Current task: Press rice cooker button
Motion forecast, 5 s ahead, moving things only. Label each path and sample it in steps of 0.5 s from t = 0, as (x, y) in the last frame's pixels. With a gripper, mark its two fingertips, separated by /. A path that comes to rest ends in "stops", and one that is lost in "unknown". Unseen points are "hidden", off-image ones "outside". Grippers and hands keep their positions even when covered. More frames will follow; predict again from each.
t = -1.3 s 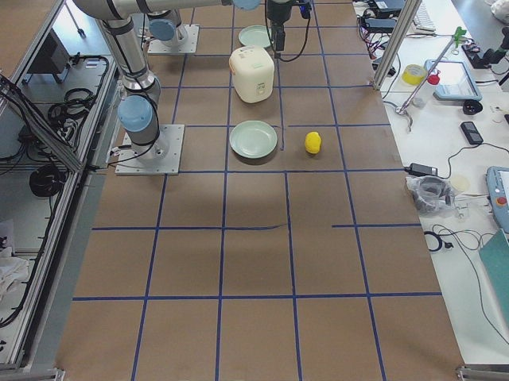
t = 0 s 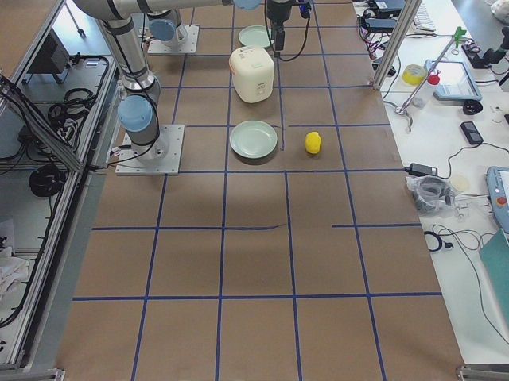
white rice cooker lid: (251, 59) (251, 59) (251, 59) (251, 59) (251, 59) (251, 59) (251, 59) (251, 59) (250, 56) (249, 53) (248, 46)
black robot gripper: (277, 56)/(278, 56) (275, 55)/(276, 55) (272, 54)/(274, 54) (270, 53)/(271, 53) (266, 54)/(268, 54) (264, 57)/(265, 57) (263, 61)/(265, 61) (262, 64)/(263, 64) (263, 59)/(264, 59) (264, 53)/(266, 53) (270, 53)/(272, 53)

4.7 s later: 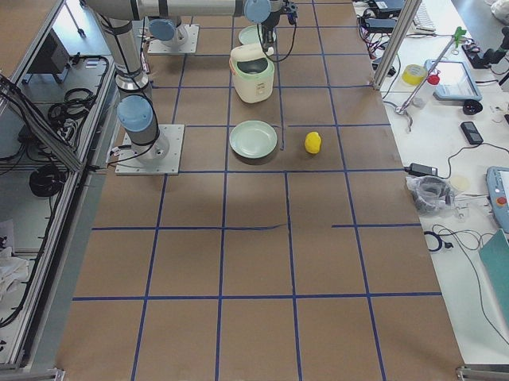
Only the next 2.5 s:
white rice cooker lid: (249, 52) (247, 42) (245, 33) stops
black robot gripper: (265, 51)/(266, 51) (274, 54)/(276, 54) (283, 58)/(285, 58) (282, 65)/(284, 65) (280, 66)/(281, 66) (278, 65)/(279, 65)

